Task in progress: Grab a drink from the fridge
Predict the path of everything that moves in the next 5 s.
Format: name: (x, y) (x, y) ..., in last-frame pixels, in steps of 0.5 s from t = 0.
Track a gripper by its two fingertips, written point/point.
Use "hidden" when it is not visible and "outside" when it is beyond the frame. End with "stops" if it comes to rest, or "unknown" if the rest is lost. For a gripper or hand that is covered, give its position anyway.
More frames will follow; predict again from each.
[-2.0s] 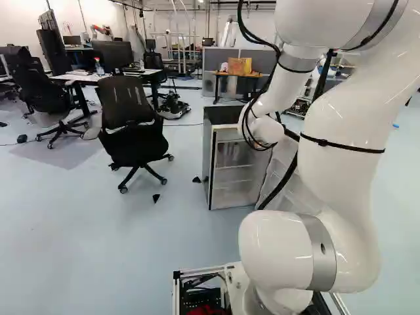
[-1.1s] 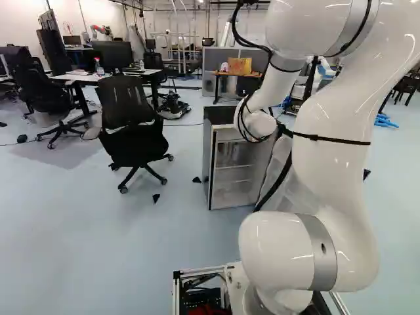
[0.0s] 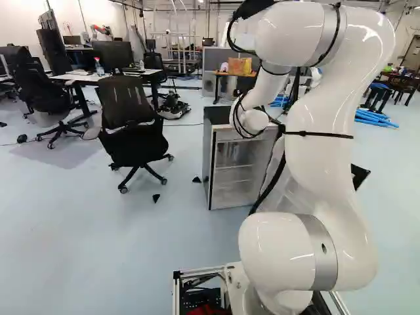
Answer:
robot's right gripper: (235, 112)/(243, 112) (234, 110)/(241, 110) (233, 110)/(241, 110) (227, 110)/(248, 110) (228, 112)/(250, 112) (233, 115)/(256, 116) (242, 115)/(266, 116) (253, 121)/(278, 124) (263, 127)/(290, 131) (273, 128)/(301, 133) (284, 124)/(313, 130)

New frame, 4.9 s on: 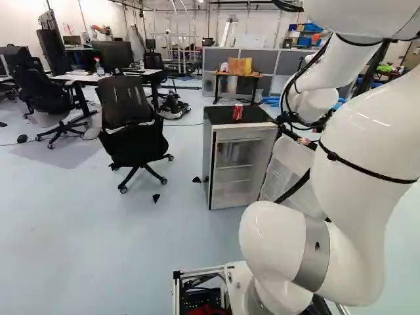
robot's right gripper: (281, 125)/(309, 131) (291, 122)/(320, 130) (299, 124)/(329, 132) (307, 127)/(336, 137) (313, 130)/(342, 142) (319, 133)/(347, 148) (322, 137)/(349, 153) (323, 145)/(348, 163) (326, 146)/(351, 165) (326, 148)/(352, 166) (325, 151)/(351, 169)

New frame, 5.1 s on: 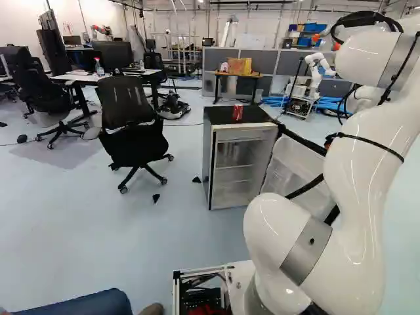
mini fridge door: (304, 180) (304, 180) (304, 180) (301, 182) (297, 184) (290, 185) (282, 187) (274, 188) (264, 188) (257, 188) (252, 186)
robot's right gripper: (325, 151)/(351, 169) (324, 152)/(351, 170) (323, 155)/(351, 173) (321, 158)/(350, 176) (317, 160)/(346, 179) (310, 162)/(340, 181) (302, 164)/(332, 183) (293, 166)/(323, 185) (283, 167)/(313, 185) (271, 167)/(302, 183) (261, 166)/(291, 178)

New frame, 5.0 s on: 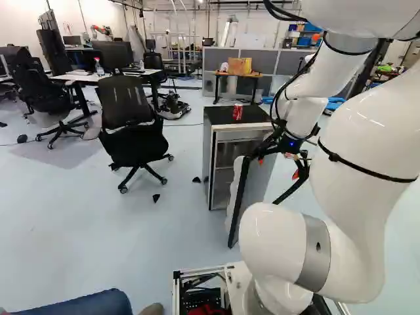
mini fridge door: (252, 186) (249, 184) (248, 181) (247, 179) (246, 177) (245, 174) (245, 171) stops
robot's right gripper: (261, 166)/(291, 179) (252, 162)/(281, 172) (243, 158)/(271, 165) (238, 154)/(264, 159) (232, 150)/(258, 153) (228, 147)/(253, 148) (225, 144)/(249, 145) stops

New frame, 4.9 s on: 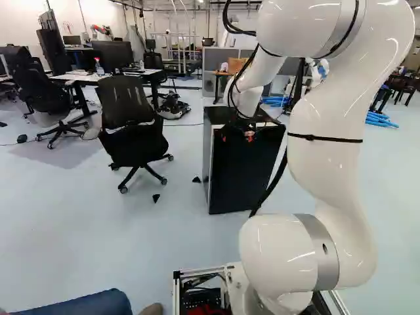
robot's right gripper: (224, 140)/(247, 141) (226, 141)/(250, 142) (227, 133)/(251, 133) (227, 119)/(251, 120) (227, 111)/(250, 112) stops

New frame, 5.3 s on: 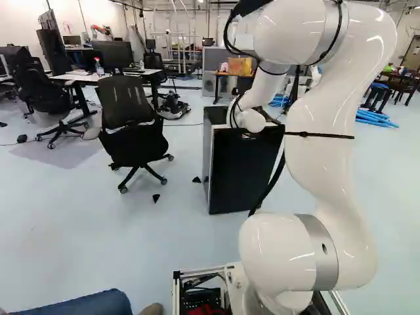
robot's right gripper: (228, 108)/(250, 109) (228, 110)/(249, 110) (228, 110)/(249, 110) (228, 109)/(249, 109) (228, 109)/(249, 109) (233, 109)/(243, 109) (234, 108)/(242, 108) (235, 103)/(243, 103) stops

